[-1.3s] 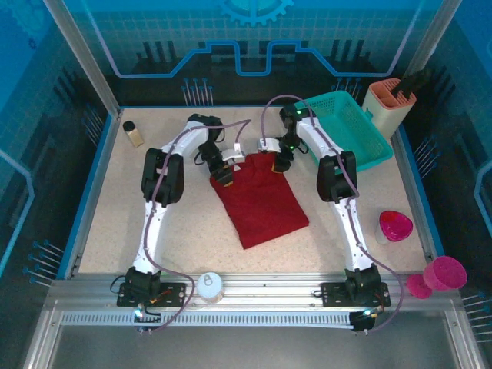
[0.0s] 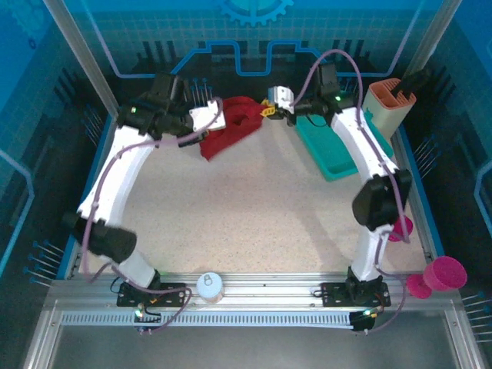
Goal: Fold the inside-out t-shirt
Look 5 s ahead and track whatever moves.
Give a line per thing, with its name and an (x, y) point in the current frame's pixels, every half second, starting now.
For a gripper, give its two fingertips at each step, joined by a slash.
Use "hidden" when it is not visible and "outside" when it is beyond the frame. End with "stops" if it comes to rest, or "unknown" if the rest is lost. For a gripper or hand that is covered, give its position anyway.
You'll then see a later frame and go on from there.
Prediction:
red t-shirt: (231, 126) (233, 205) (234, 221) (235, 223) (236, 227) (240, 232) (234, 228) (237, 223) (236, 221) (236, 219) (242, 227)
robot's left gripper: (206, 129)/(206, 130) (208, 241)/(208, 242) (209, 245)/(209, 245) (210, 245)/(210, 245) (211, 246)/(211, 247) (210, 238)/(210, 239) (207, 221)/(208, 225) (198, 174)/(210, 186) (228, 219)/(240, 220) (214, 216)/(227, 215) (219, 226)/(232, 228)
robot's right gripper: (260, 113)/(260, 111) (280, 232)/(276, 223) (273, 247)/(264, 229) (275, 265)/(267, 237) (271, 251)/(271, 250) (275, 234)/(275, 233) (262, 213)/(262, 212) (259, 202)/(274, 188) (272, 190)/(275, 190) (246, 202)/(248, 202) (257, 222)/(261, 222)

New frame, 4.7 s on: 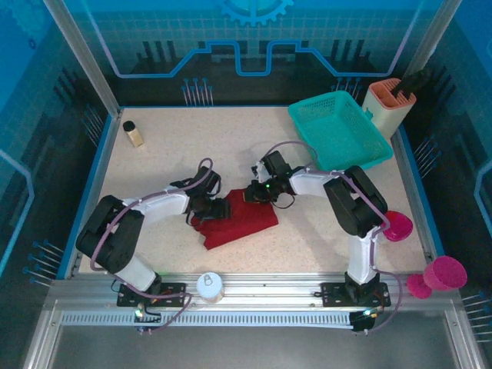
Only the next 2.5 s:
red t-shirt: (236, 218) (248, 236) (259, 239) stops
teal plastic basket: (340, 134) (340, 134) (340, 134) (339, 133) (335, 130) (330, 127)
robot's left gripper: (214, 216)/(227, 215) (221, 230)/(234, 234) (194, 168)/(221, 176) (159, 189)/(186, 191) (165, 171)/(189, 173) (164, 169)/(188, 170)
robot's right gripper: (245, 200)/(248, 201) (262, 231)/(267, 230) (276, 198)/(301, 190) (318, 178)/(345, 176) (322, 166)/(349, 164) (320, 165)/(347, 162)

